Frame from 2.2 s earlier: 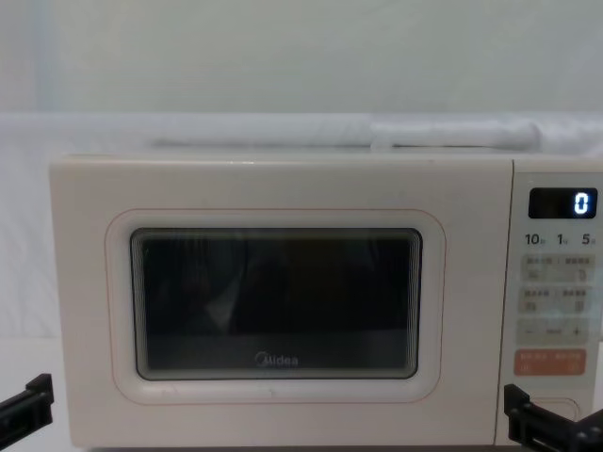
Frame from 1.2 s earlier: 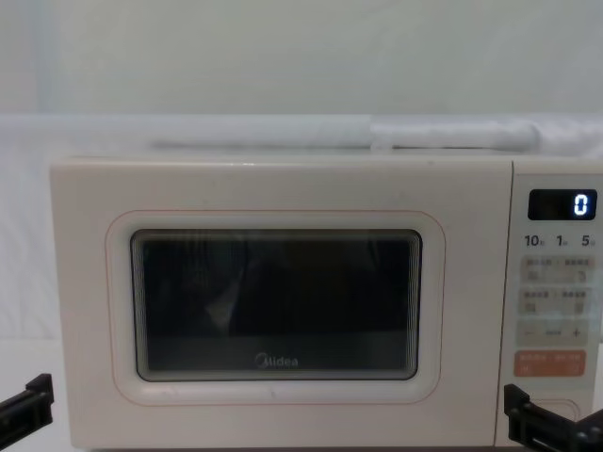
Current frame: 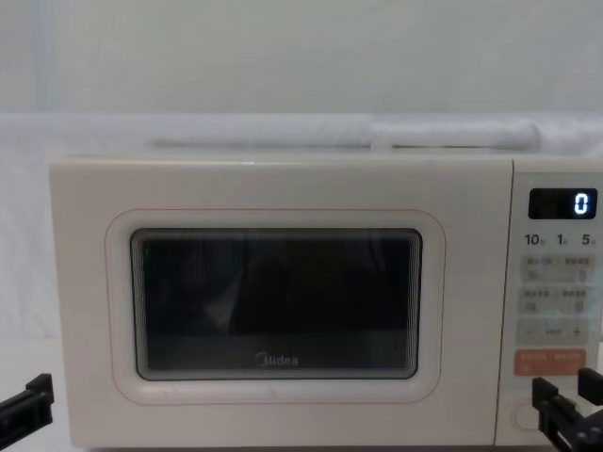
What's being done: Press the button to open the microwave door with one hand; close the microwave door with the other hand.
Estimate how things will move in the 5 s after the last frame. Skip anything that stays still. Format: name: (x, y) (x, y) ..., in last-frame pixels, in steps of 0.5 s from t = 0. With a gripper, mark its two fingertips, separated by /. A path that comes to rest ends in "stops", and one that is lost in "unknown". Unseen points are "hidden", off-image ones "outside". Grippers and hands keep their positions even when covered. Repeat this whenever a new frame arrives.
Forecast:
right gripper: (538, 387)/(584, 379) (562, 386)/(572, 384) (561, 389)/(571, 387) (560, 392)/(571, 390) (560, 395)/(570, 394) (550, 403)/(560, 401) (539, 410)/(549, 409) (534, 412)/(543, 411) (537, 409)/(546, 408) (541, 412)/(551, 411) (542, 414)/(551, 413)

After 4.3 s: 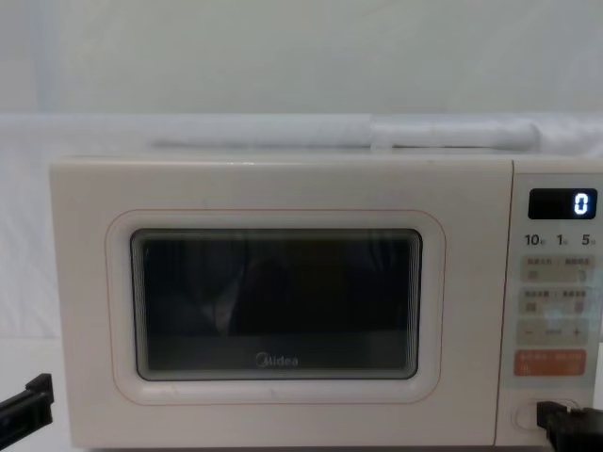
cream microwave door with window: (281, 302) (281, 302) (281, 302) (280, 302) (279, 302) (278, 302) (290, 317) (191, 322) (130, 318) (68, 313) (43, 312)
right gripper: (541, 411)/(550, 410) (542, 413)/(551, 412) (542, 416)/(552, 414) (539, 413)/(548, 412) (534, 410)/(544, 408) (529, 406)/(540, 405) (530, 407)/(541, 406) (531, 408)/(542, 407) (557, 396)/(567, 395) (583, 384)/(593, 383) outside

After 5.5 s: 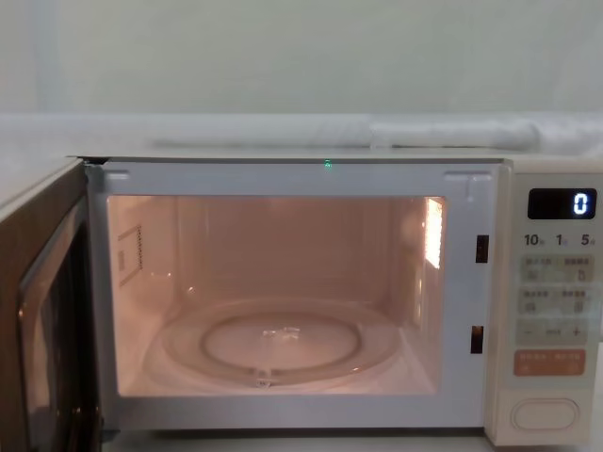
cream microwave door with window: (43, 312) (43, 312) (43, 312) (43, 312) (43, 312) (43, 312) (43, 312) (43, 312) (43, 312) (43, 312) (97, 315)

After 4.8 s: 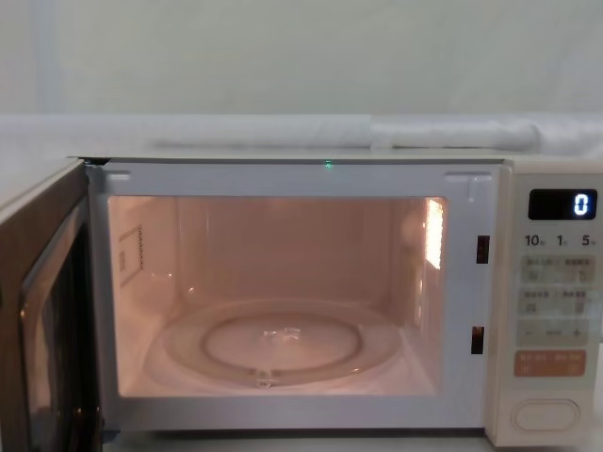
cream microwave door with window: (43, 312) (178, 319) (273, 319) (290, 310) (287, 306) (288, 308) (288, 308) (287, 307) (285, 305) (282, 304) (281, 304)
left gripper: outside outside (217, 228)/(229, 232) (334, 199)/(346, 202) (415, 168)/(427, 170) (471, 163)/(483, 165) (489, 186)/(501, 189) (484, 201)/(496, 205) (477, 203)/(488, 208) (462, 195)/(473, 200) (454, 194)/(465, 199)

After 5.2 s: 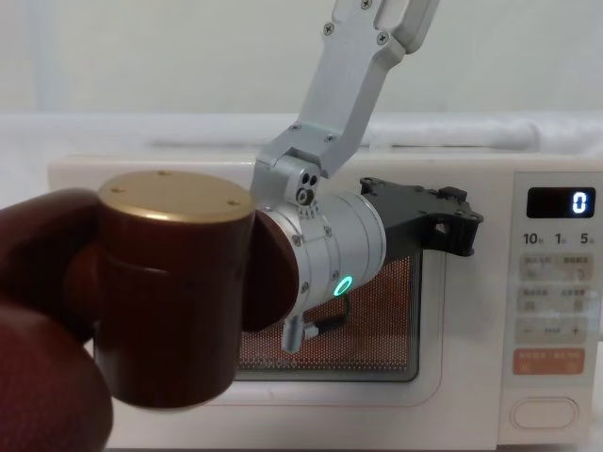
left gripper: (452, 196)/(464, 201) (449, 195)/(461, 200) (468, 178)/(480, 182) (414, 227)/(428, 232) (322, 265)/(336, 270) outside outside outside outside outside outside

